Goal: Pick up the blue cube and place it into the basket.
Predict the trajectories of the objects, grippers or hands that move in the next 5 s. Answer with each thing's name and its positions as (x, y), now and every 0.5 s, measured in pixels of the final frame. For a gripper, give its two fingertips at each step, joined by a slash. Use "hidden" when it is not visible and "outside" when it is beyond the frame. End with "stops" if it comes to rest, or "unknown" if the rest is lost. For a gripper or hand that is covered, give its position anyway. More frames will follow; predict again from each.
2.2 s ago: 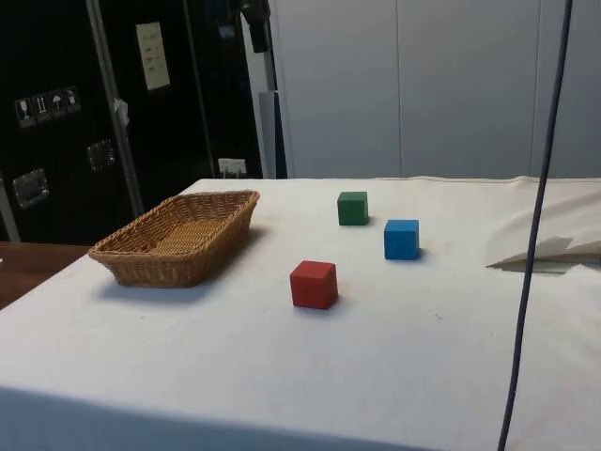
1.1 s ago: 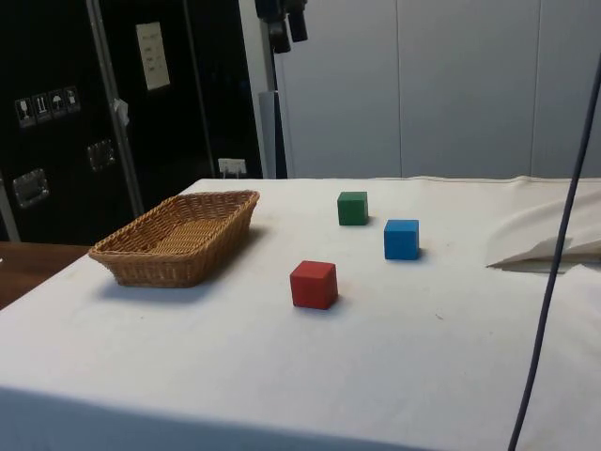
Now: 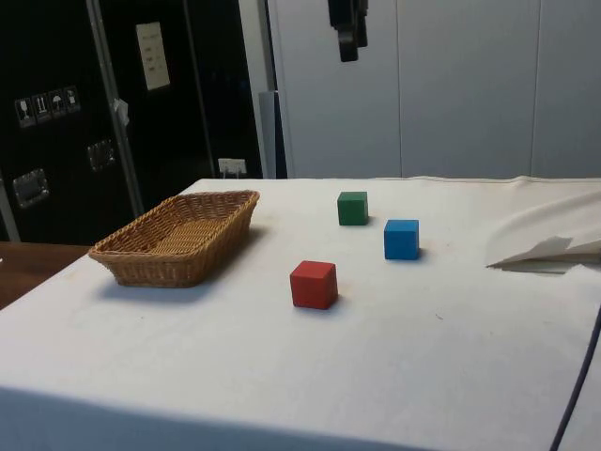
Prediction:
black robot gripper: (349, 59)/(360, 45) (388, 68)/(393, 54) (393, 88)/(399, 72) (397, 109)/(404, 90) (399, 130)/(407, 110) (398, 152)/(405, 130) (399, 171)/(407, 149) (399, 188)/(405, 165) (399, 206)/(404, 182) (399, 232)/(403, 207) (401, 253)/(406, 226)

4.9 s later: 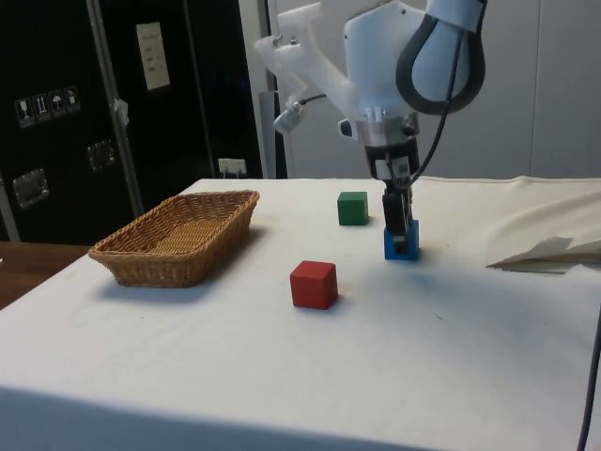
blue cube: (402, 240) (402, 240) (402, 240) (402, 240) (402, 240) (401, 241) (399, 232) (396, 216) (393, 200) (389, 165) (385, 137)
black robot gripper: (401, 252)/(406, 225) (403, 256)/(407, 229) (405, 260)/(408, 233) (407, 264)/(409, 237) (402, 263)/(407, 237) (403, 264)/(407, 240) (403, 254)/(407, 232) (401, 237)/(405, 217) (400, 221)/(404, 201) (396, 185)/(400, 167) (392, 155)/(397, 139)

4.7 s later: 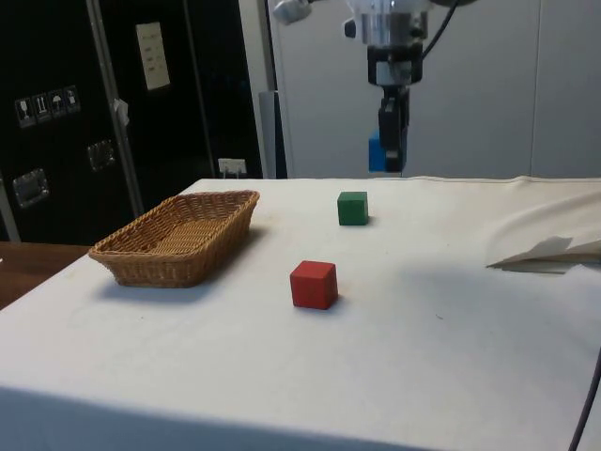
blue cube: (387, 152) (384, 127) (355, 124) (325, 121) (294, 120) (258, 124) (225, 127) (193, 132) (175, 144) (172, 163) (173, 182)
black robot gripper: (394, 171)/(399, 154) (391, 145)/(395, 129) (361, 141)/(366, 126) (332, 138)/(338, 123) (301, 136)/(308, 121) (265, 139)/(274, 124) (230, 142)/(241, 127) (196, 148)/(208, 132) (178, 160)/(190, 143) (175, 180)/(187, 161) (177, 201)/(189, 181)

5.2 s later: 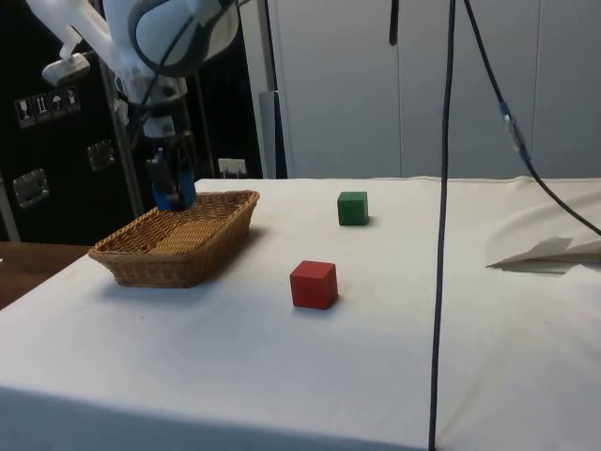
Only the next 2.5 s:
blue cube: (174, 190) (177, 211) (179, 222) (181, 232) (182, 238) (182, 238)
black robot gripper: (177, 209)/(190, 189) (180, 230)/(193, 210) (177, 230)/(192, 208) (174, 230)/(192, 206) (173, 216)/(192, 192) (174, 195)/(193, 173)

